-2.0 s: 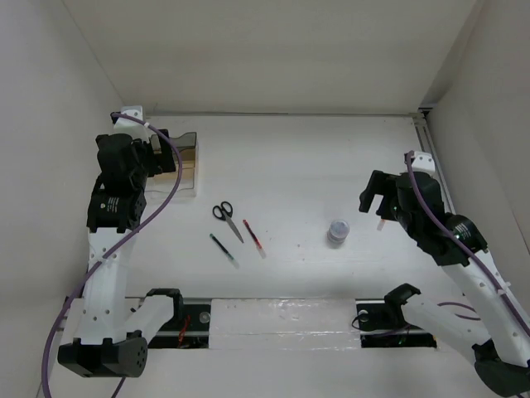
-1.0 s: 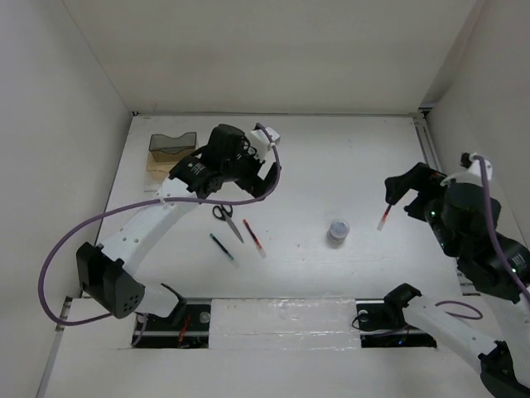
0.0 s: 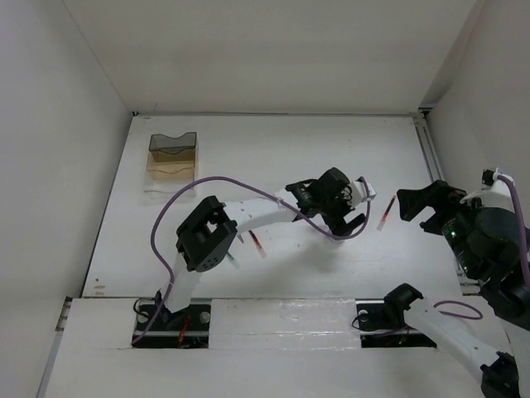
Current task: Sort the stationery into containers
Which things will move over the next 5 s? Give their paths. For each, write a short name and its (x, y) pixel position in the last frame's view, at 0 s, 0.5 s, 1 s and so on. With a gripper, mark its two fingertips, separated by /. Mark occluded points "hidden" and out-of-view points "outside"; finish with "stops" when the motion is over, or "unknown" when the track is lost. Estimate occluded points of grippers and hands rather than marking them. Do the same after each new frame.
small clear round jar: (338, 232) hidden hidden hidden hidden hidden hidden hidden hidden hidden (176, 147)
robot's left gripper: (338, 208)/(351, 234) (335, 214)/(348, 238) (335, 224)/(343, 237) (335, 223)/(342, 236) (318, 178)/(328, 190) (251, 119)/(266, 126) (149, 102)/(165, 102) (161, 123)/(175, 122) (168, 142)/(182, 141) (171, 148)/(184, 147) (166, 143)/(186, 141)
robot's right gripper: (400, 188)/(432, 197) (399, 189)/(431, 197) (398, 189)/(430, 197) (398, 190)/(430, 197) (397, 184)/(429, 191) (367, 172)/(399, 176) (349, 171)/(380, 173) (344, 178)/(374, 178) stops

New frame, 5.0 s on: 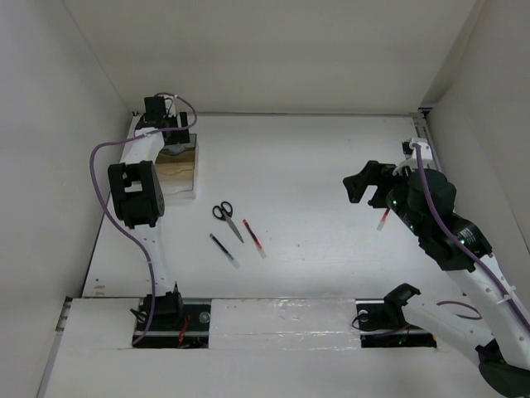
orange pen: (386, 213) (386, 213) (386, 213) (386, 213) (386, 213) (385, 211) (355, 200) (279, 188) (243, 179) (232, 171) (221, 160)
robot's left gripper: (165, 142)/(186, 140) (155, 120)/(183, 118) (157, 134)/(189, 137) (210, 171)/(236, 184) (211, 165)/(239, 179) (214, 165)/(241, 179) (218, 155)/(245, 167) (241, 155)/(260, 167) (229, 153)/(243, 159) (235, 156)/(239, 158) (232, 151)/(234, 151)
robot's right gripper: (345, 178)/(375, 179) (338, 182)/(367, 181) (322, 193)/(351, 189) (369, 184)/(396, 198) (376, 204)/(398, 218) (380, 211)/(386, 215) (353, 206)/(354, 206) (265, 195)/(266, 195) (243, 180)/(243, 180) (230, 173)/(230, 173) (222, 176)/(232, 170)

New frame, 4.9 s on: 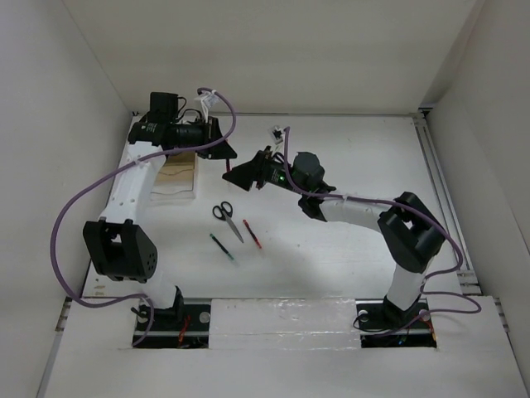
orange pen: (228, 164) (197, 147) (172, 139) (174, 144) (175, 153) (174, 152) (171, 151) (177, 158) (174, 169) stops
robot's left gripper: (236, 154)/(237, 154) (200, 134)/(202, 134) (167, 125)/(169, 124) (165, 126)/(166, 125) (170, 147)/(171, 146) (164, 143)/(166, 142) (165, 144)/(167, 143) (169, 157)/(178, 150) (148, 154)/(168, 138) (130, 128)/(154, 113) (130, 139)/(160, 130)
robot's right gripper: (223, 176)/(232, 170) (238, 189)/(252, 181) (255, 211)/(272, 200) (266, 229)/(283, 218) (272, 228)/(290, 215) (278, 229)/(297, 216) (281, 227)/(300, 214) (282, 229)/(301, 216) (276, 229)/(296, 217) (255, 219)/(278, 209) (250, 240)/(266, 231)

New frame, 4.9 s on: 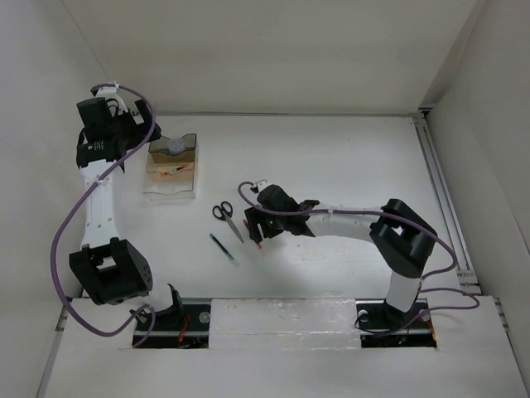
red pen: (254, 238) hidden hidden (237, 193) (221, 188) (207, 183) (197, 171) (183, 150) (176, 144) (174, 148) (173, 153)
robot's left gripper: (129, 137)/(159, 128) (131, 140)/(162, 135) (139, 142)/(169, 138) (195, 159)/(211, 159) (207, 164)/(215, 165) (212, 164)/(213, 164) (197, 152)/(198, 152) (176, 131)/(177, 130) (167, 126)/(168, 126) (165, 130)/(166, 129) (163, 136)/(165, 136)
robot's right gripper: (251, 237)/(267, 228) (255, 247)/(266, 242) (256, 242)/(256, 241) (257, 223)/(257, 223) (220, 188)/(221, 188) (209, 187)/(209, 187) (204, 195)/(231, 191) (237, 214)/(263, 208) (252, 228)/(277, 222) (257, 230)/(282, 223) (258, 231)/(284, 223)

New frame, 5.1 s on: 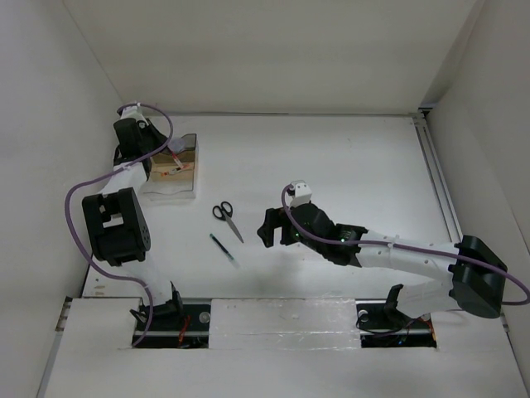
green pen: (224, 250) (224, 250) (224, 250) (224, 250) (224, 250) (224, 250) (224, 250) hidden hidden hidden (214, 207)
robot's left gripper: (163, 138)/(164, 137) (160, 142)/(162, 141) (158, 143)/(160, 143) (166, 148)/(167, 148) (167, 156)/(175, 151) (161, 148)/(174, 141) (149, 148)/(174, 137) (138, 146)/(170, 142) (147, 155)/(177, 153) (176, 167)/(200, 170) (195, 180)/(211, 183)
robot's right gripper: (258, 231)/(284, 223) (259, 230)/(284, 223) (259, 230)/(284, 223) (259, 231)/(284, 223) (260, 233)/(286, 225) (260, 234)/(285, 225) (242, 237)/(265, 225) (227, 260)/(243, 247) (228, 253)/(230, 251) (236, 252)/(236, 252) (222, 214)/(222, 214)

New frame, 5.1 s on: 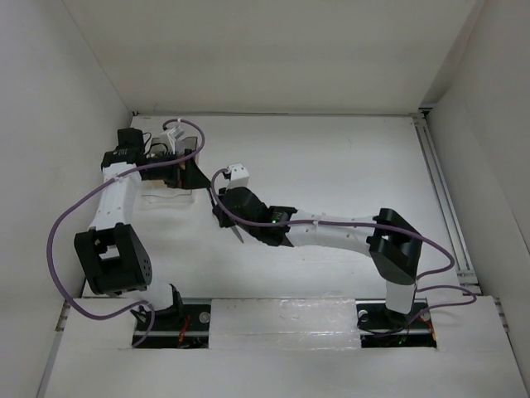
green pen: (214, 207) (202, 200) (193, 187) (180, 161) (171, 144) (167, 141) (168, 143) (172, 153) (174, 159) stops
robot's left gripper: (197, 181)/(212, 184) (201, 183)/(210, 184) (198, 170)/(200, 170) (179, 145)/(180, 144) (166, 126)/(167, 126) (162, 126)/(163, 125) (162, 127)/(163, 126) (169, 142)/(170, 142) (170, 145)/(171, 144) (172, 152)/(173, 151) (168, 158)/(169, 157)
robot's right gripper: (216, 208)/(216, 208) (202, 198)/(203, 198) (188, 206)/(214, 199) (216, 223)/(241, 214) (232, 234)/(256, 225) (237, 243)/(261, 231) (237, 247)/(260, 235) stops

